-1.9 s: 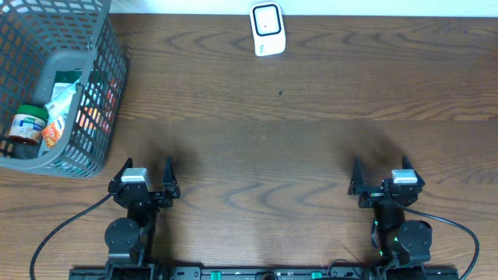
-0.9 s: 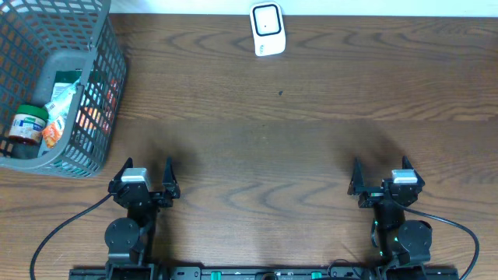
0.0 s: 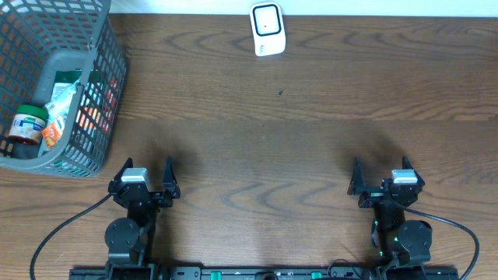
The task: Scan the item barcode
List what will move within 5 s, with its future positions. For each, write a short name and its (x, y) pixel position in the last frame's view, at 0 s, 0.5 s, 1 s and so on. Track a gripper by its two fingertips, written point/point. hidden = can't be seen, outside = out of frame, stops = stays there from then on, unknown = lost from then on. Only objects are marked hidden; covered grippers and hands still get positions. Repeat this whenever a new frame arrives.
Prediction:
robot's left gripper: (133, 159)/(168, 157) (132, 159)/(168, 157) (132, 159)/(168, 157) (133, 159)/(168, 157) (133, 159)/(168, 157) (133, 159)/(168, 157) (133, 159)/(168, 157) (140, 157)/(175, 159) (139, 159)/(177, 163) (107, 103)/(154, 105) (41, 43)/(88, 33)

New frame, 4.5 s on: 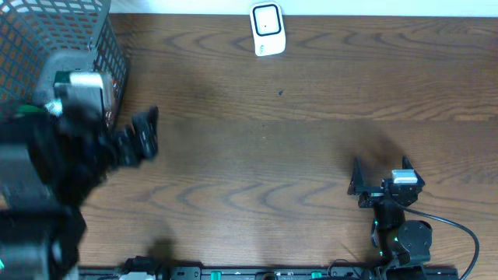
orange tissue pack: hidden (54, 131) (54, 131) (54, 131) (54, 131) (54, 130) (50, 129) (43, 130) (9, 108) hidden (209, 134)
robot's left gripper: (107, 103)/(154, 105) (41, 43)/(88, 33) outside/(9, 69) (11, 125)/(35, 96) (38, 141)/(46, 111) (50, 147)/(51, 119) (59, 143)/(60, 123) (58, 139)/(58, 128) (7, 109)/(5, 93) (77, 98)/(85, 82) (199, 130)/(213, 125)

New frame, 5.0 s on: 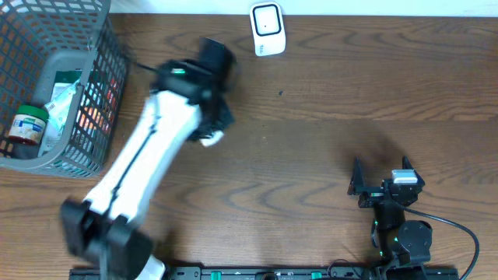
orange tissue pack: (209, 134) (235, 155) (236, 160) stops
robot's left gripper: (199, 130)/(213, 125) (228, 156)/(241, 155) (222, 156)/(250, 156) (218, 127)/(252, 126) (160, 97)/(200, 86) (85, 101)/(123, 76) (34, 103)/(67, 68) (26, 91)/(58, 55) (1, 101)/(31, 63) (37, 123)/(61, 92) (60, 130)/(81, 101)

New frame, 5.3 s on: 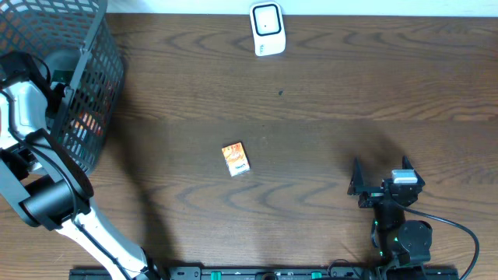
orange tissue pack: (82, 122) (57, 104) (93, 107) (170, 124) (248, 142) (286, 157) (301, 165) stops
robot's left gripper: (70, 126)/(86, 103) (64, 116)/(73, 101) outside (149, 87)/(166, 78) (249, 130)/(265, 128) (288, 145)/(301, 147) (285, 147)/(307, 155) (258, 103)/(290, 113) (42, 64)/(79, 35) outside/(21, 74) (22, 119)/(52, 95)

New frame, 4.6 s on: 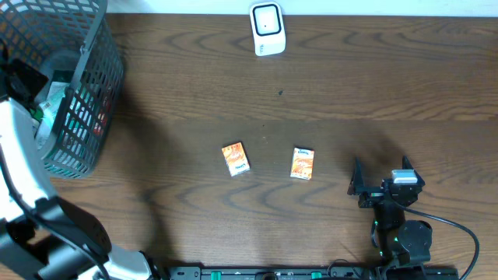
teal wipes packet: (62, 106) (62, 106) (62, 106) (62, 106) (62, 106) hidden hidden hidden (53, 87) (48, 69) (125, 91)
robot's left gripper: (0, 111)/(27, 81) (27, 119)/(56, 96) (51, 106)/(73, 81) (61, 109)/(75, 75) (22, 95)/(32, 56) (40, 95)/(44, 64) (69, 118)/(69, 91) (71, 115)/(70, 98) (66, 108)/(66, 106) (6, 64)/(6, 62) (164, 96)/(166, 95)

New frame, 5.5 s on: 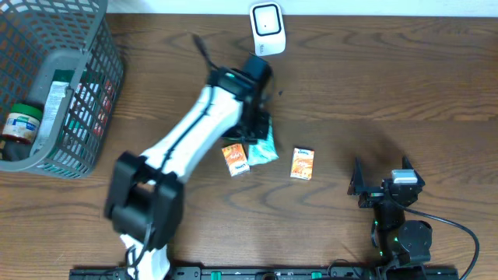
teal wipes packet: (259, 141) (261, 156) stops
robot's left gripper: (252, 141)/(253, 141) (251, 145)/(271, 148) (261, 146)/(266, 147) (256, 156)/(258, 156) (264, 145)/(267, 146) (274, 169)/(277, 169) (275, 165)/(276, 165) (271, 163)/(272, 163) (258, 145)/(267, 148) (93, 47)/(123, 39) (16, 75)/(46, 55)

